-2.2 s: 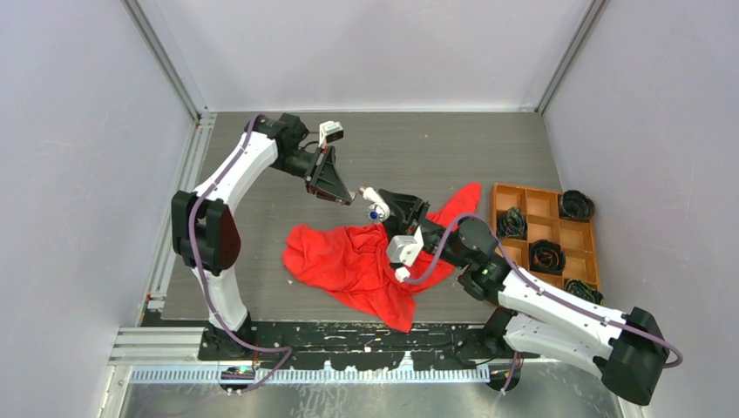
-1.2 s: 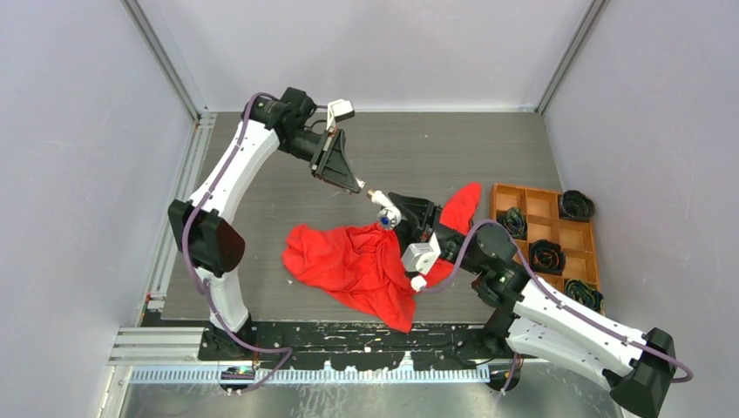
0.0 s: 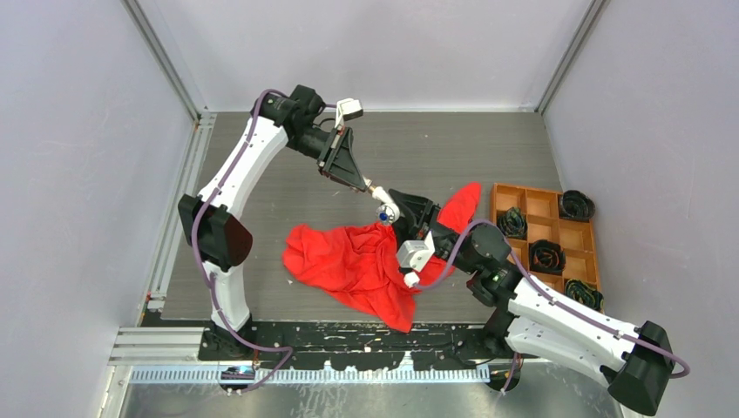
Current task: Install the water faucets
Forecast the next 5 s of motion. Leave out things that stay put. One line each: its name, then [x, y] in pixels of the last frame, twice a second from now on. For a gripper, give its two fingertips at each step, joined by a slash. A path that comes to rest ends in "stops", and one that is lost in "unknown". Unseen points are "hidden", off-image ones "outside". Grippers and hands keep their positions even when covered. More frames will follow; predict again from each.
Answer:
white faucet with blue-capped knob: [386, 203] [385, 205] [386, 210] [387, 210] [384, 210] [384, 211] [383, 207] [371, 206] [363, 203] stops
small metal threaded fitting: [366, 182] [365, 183] [363, 184] [361, 185] [359, 187] [351, 192] [324, 189] [301, 176] [297, 147] [295, 115] [301, 105]
robot's left gripper: [366, 189]/[366, 187] [365, 189]/[364, 187] [361, 191]/[361, 189] [361, 192]/[361, 191] [361, 193]/[361, 192] [359, 197]/[358, 196] [331, 199]/[331, 198] [302, 190]/[302, 188] [299, 149]/[299, 149] [298, 120]/[297, 123] [306, 110]/[308, 111]
robot's right gripper: [382, 201]/[388, 190] [380, 202]/[386, 191] [380, 205]/[388, 195] [379, 205]/[387, 195] [377, 205]/[385, 194] [376, 205]/[384, 195] [379, 202]/[386, 189] [363, 206]/[367, 193] [356, 203]/[359, 189] stops

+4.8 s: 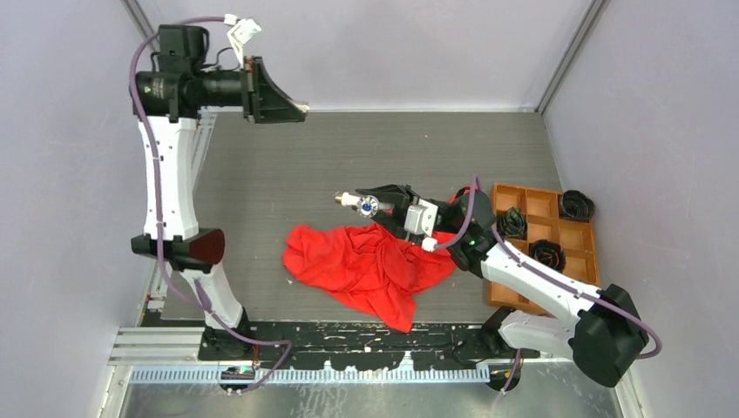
white faucet with blue-capped knob: [360, 202] [372, 204] [370, 202] [365, 202] [354, 198] [349, 197] [345, 197] [343, 197] [344, 200] [346, 203] [349, 205]
small metal threaded fitting: [301, 107] [301, 103] [310, 162] [314, 183] [315, 185] [316, 184] [316, 183] [316, 181] [317, 179] stops
robot's left gripper: [306, 113]/[307, 115] [304, 104]/[304, 104] [314, 168]/[312, 165] [315, 191]/[313, 188] [317, 191]/[315, 188] [317, 191]/[316, 187] [317, 189]/[316, 186] [317, 189]/[316, 185] [318, 186]/[317, 182] [322, 186]/[321, 182] [324, 188]/[323, 184]
robot's right gripper: [353, 205]/[356, 191] [363, 204]/[367, 190] [365, 201]/[369, 187] [359, 204]/[363, 190] [346, 196]/[350, 182] [340, 197]/[343, 183] [336, 195]/[338, 181] [334, 195]/[336, 184] [334, 194]/[336, 187] [338, 196]/[339, 191] [340, 197]/[342, 192]

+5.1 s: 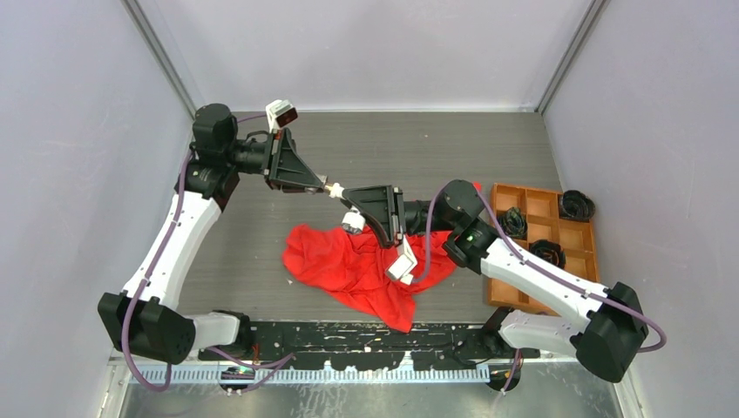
robot's right gripper: [342, 197]/[343, 192] [345, 194]/[346, 189] [347, 193]/[348, 189] [350, 188]/[351, 184] [352, 186]/[352, 181] [351, 189]/[351, 184] [349, 193]/[350, 187] [348, 194]/[349, 188] [346, 193]/[346, 187] [350, 202]/[350, 195] [349, 201]/[350, 193]

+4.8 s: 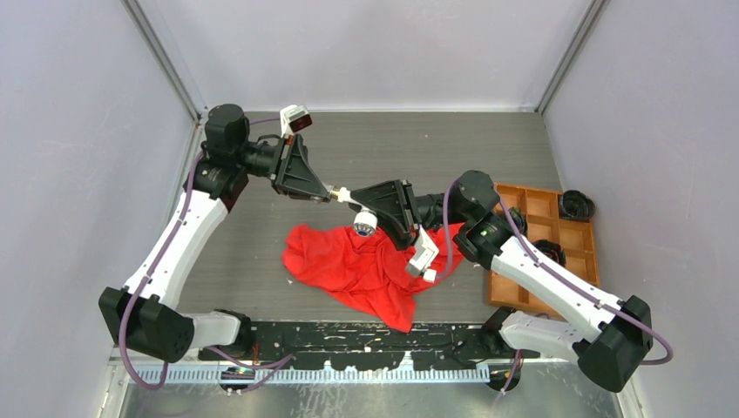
white faucet with blue-capped knob: [358, 208] [355, 202] [352, 196] [351, 190] [352, 173] [350, 144] [343, 119] [332, 117] [329, 128] [335, 141] [325, 134]
small metal threaded fitting: [329, 191] [327, 186] [326, 181] [324, 177] [320, 166] [317, 149] [316, 136] [318, 142] [320, 153] [322, 160] [308, 153]
robot's left gripper: [330, 198]/[329, 194] [331, 191]/[329, 187] [329, 189]/[328, 185] [327, 186]/[326, 182] [327, 175]/[325, 172] [326, 155]/[324, 155] [326, 142]/[325, 145] [331, 146]/[334, 151] [325, 154]/[332, 160] [324, 159]/[331, 166] [311, 154]/[317, 159]
robot's right gripper: [350, 202]/[351, 194] [346, 196]/[347, 188] [343, 196]/[345, 185] [340, 193]/[342, 179] [339, 183]/[340, 167] [337, 153]/[336, 139] [332, 132]/[330, 124] [323, 116]/[321, 118] [319, 127]/[321, 133] [319, 127]/[324, 147] [323, 130]/[331, 149]

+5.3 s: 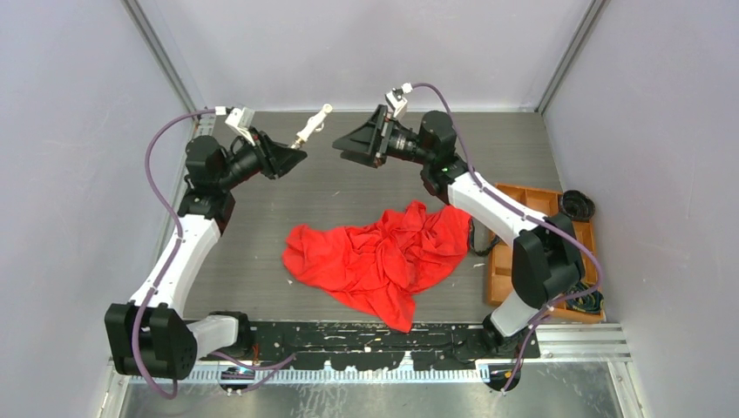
white faucet with blue-capped knob: [314, 124] [324, 132] [334, 143] [339, 148] [340, 167] [339, 154] [347, 154] [358, 166] [366, 180] stops
small metal threaded fitting: [296, 146] [300, 151] [304, 159] [308, 162] [310, 173] [309, 161] [315, 159] [324, 167] [331, 177] [335, 182] [335, 181]
robot's left gripper: [300, 149]/[305, 151] [310, 152]/[310, 153] [312, 169]/[312, 170] [316, 170]/[316, 171] [313, 176]/[316, 179] [312, 169]/[314, 170] [314, 161]/[314, 160] [332, 181]/[331, 180] [338, 191]/[337, 188] stops
robot's right gripper: [334, 144]/[342, 153] [362, 183]/[363, 143] [346, 164]/[343, 131] [342, 149]/[339, 143] [344, 159]/[343, 164] [350, 145]/[348, 162] [417, 154]/[442, 133] [410, 180]/[431, 142] [389, 190]/[396, 158] [378, 193]/[378, 168] [376, 191]/[375, 180]

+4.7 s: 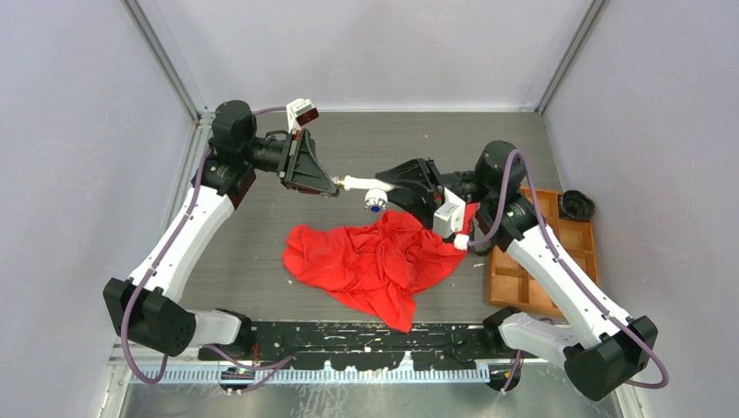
white faucet with blue-capped knob: [369, 189] [367, 181] [359, 156] [354, 150] [353, 153] [351, 157] [357, 163] [359, 169] [359, 159] [365, 151] [363, 146]
small metal threaded fitting: [336, 182] [335, 180] [331, 170] [327, 159] [324, 160] [322, 164] [327, 168] [328, 172] [331, 159] [338, 149] [336, 147]
robot's left gripper: [338, 192]/[337, 189] [339, 191]/[337, 188] [338, 179]/[336, 179] [333, 167]/[334, 166] [328, 168]/[328, 164] [326, 174]/[325, 170] [330, 179]/[328, 175] [331, 182]/[330, 178] [333, 175]/[332, 172] [337, 154]/[340, 154] [336, 152]/[338, 151]
robot's right gripper: [376, 192]/[375, 177] [374, 189]/[374, 176] [366, 167]/[366, 165] [378, 150]/[378, 162] [388, 210]/[401, 175] [377, 197]/[384, 154] [368, 196]/[369, 153] [357, 182]/[356, 155] [354, 166]/[355, 161] [363, 131]/[362, 151] [369, 129]/[367, 152]

